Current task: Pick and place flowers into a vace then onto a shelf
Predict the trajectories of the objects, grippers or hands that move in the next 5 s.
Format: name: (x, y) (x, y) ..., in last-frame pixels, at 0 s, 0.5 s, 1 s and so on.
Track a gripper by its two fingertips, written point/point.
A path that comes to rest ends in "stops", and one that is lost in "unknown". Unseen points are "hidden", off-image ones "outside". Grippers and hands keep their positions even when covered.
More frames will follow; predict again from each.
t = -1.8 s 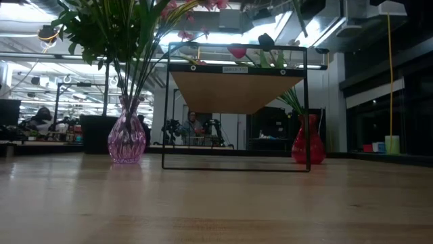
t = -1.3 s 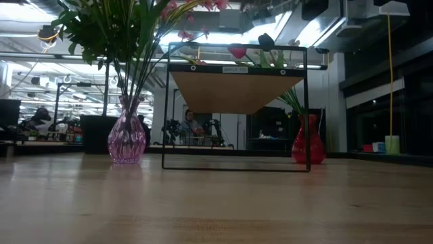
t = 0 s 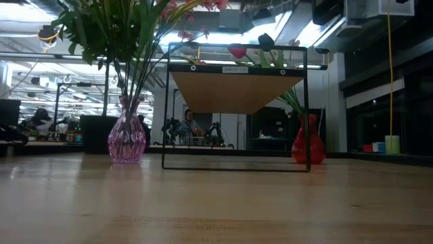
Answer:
robot's left gripper: outside outside outside outside outside outside outside (120, 7)/(120, 7) (126, 20)/(126, 20) (129, 28)/(129, 28) (130, 32)/(130, 31)

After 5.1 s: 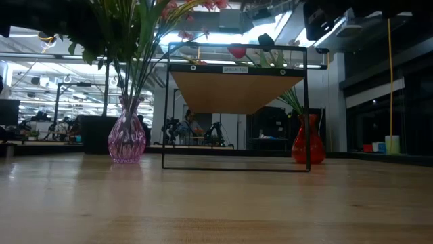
robot's left gripper: (130, 31)/(130, 31) (130, 39)/(130, 39) (134, 52)/(133, 52) (137, 71)/(136, 70) (138, 74)/(137, 71) (133, 65)/(130, 61) (123, 56)/(120, 51) (103, 54)/(99, 50) (79, 34)/(79, 34) outside outside

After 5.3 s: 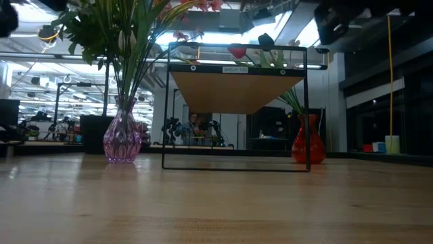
tulip bouquet: (272, 76) (272, 76) (272, 76) (272, 76) (272, 76) (272, 76) (272, 76) (266, 80) (256, 88) (256, 102) (265, 120)
robot's right gripper: outside (337, 18)/(337, 19) (356, 63)/(356, 63) (353, 84)/(353, 85) (339, 87)/(342, 92) (332, 105)/(338, 107) (309, 116)/(318, 117) (302, 116)/(313, 116) (295, 116)/(305, 118) stops

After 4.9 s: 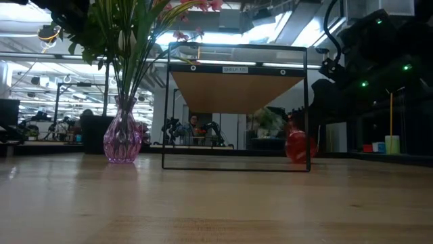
red glass vase: (300, 142) (306, 145) (313, 147) (315, 148) (315, 148) (315, 148) (315, 148) (315, 148) (315, 148) (320, 148) (322, 148)
tulip bouquet: (265, 119) (265, 125) (266, 131) (267, 133) (267, 133) (267, 133) (267, 133) (267, 133) (267, 133) (269, 133) (271, 133)
robot's right gripper: (295, 117)/(306, 119) (295, 117)/(306, 119) (291, 115)/(301, 116) (300, 84)/(308, 85) (303, 100)/(311, 102) (293, 113)/(299, 113) (292, 129)/(297, 128) (292, 136)/(297, 135) (293, 144)/(298, 142) (295, 149)/(300, 146) (301, 157)/(305, 155)

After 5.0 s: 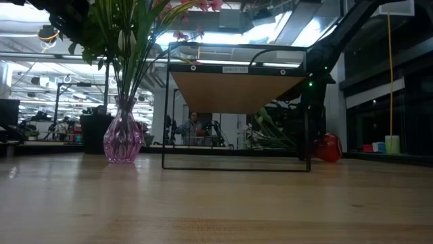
red glass vase: (322, 148) (320, 148) (311, 147) (302, 147) (296, 147) (294, 146) (306, 146) (317, 143) (316, 140) (311, 136) (311, 125)
tulip bouquet: (271, 133) (270, 133) (266, 133) (262, 133) (261, 133) (260, 133) (264, 132) (268, 131) (268, 129) (266, 125) (266, 115)
robot's right gripper: (301, 157)/(305, 155) (299, 153)/(303, 152) (288, 150)/(293, 150) (279, 147)/(284, 146) (274, 148)/(280, 148) (273, 148)/(279, 149) (281, 142)/(287, 143) (293, 132)/(298, 134) (291, 130)/(296, 132) (287, 124)/(292, 126) (286, 110)/(292, 112)

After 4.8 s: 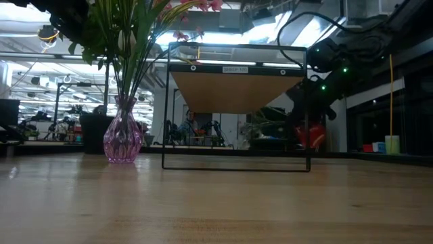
red glass vase: (309, 134) (315, 115) (322, 100) (330, 86) (334, 70) (334, 57) (329, 39) (324, 22) (322, 20) (319, 26) (313, 32)
tulip bouquet: (265, 122) (267, 106) (270, 91) (272, 76) (272, 56) (268, 36) (267, 18) (266, 3) hidden hidden hidden
robot's right gripper: (285, 120)/(291, 122) (290, 100)/(296, 102) (297, 89)/(303, 92) (306, 72)/(311, 75) (310, 53)/(314, 58) (310, 40)/(312, 46) (307, 13)/(307, 21) outside outside outside/(307, 5) (295, 5)/(294, 13)

